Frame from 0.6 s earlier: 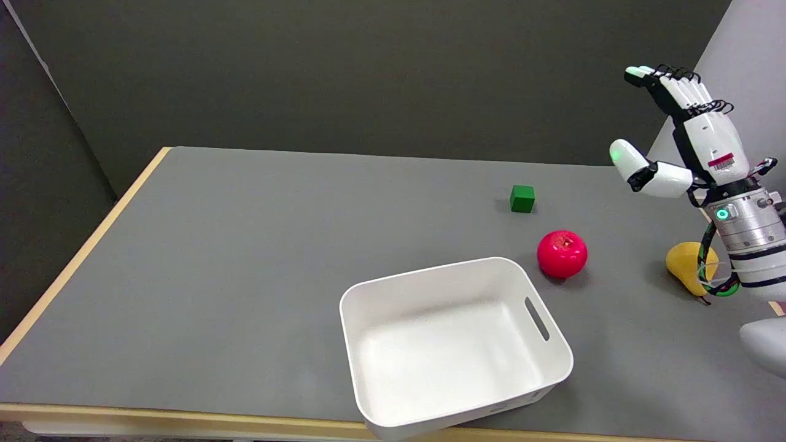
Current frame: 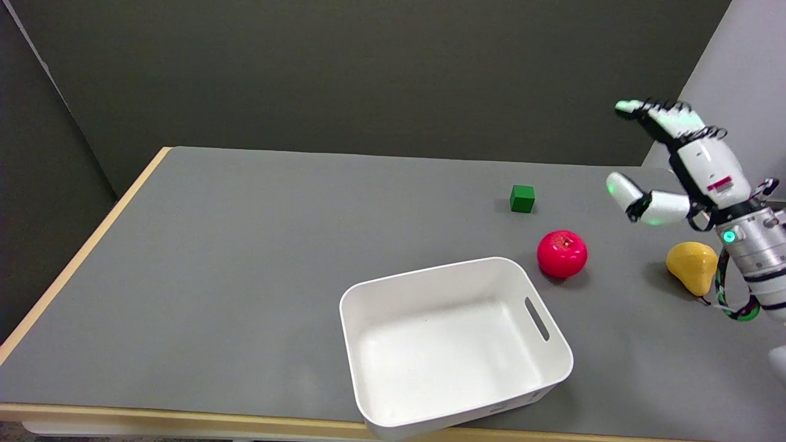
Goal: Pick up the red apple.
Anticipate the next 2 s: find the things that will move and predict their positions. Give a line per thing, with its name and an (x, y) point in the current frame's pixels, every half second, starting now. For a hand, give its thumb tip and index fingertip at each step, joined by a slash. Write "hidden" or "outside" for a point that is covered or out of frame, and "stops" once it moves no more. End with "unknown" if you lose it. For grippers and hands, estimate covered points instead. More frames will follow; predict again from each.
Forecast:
white robot hand: (612, 180)/(618, 109) (575, 230)/(572, 171) (545, 255)/(540, 203) (543, 277)/(536, 227) (534, 279)/(542, 228)

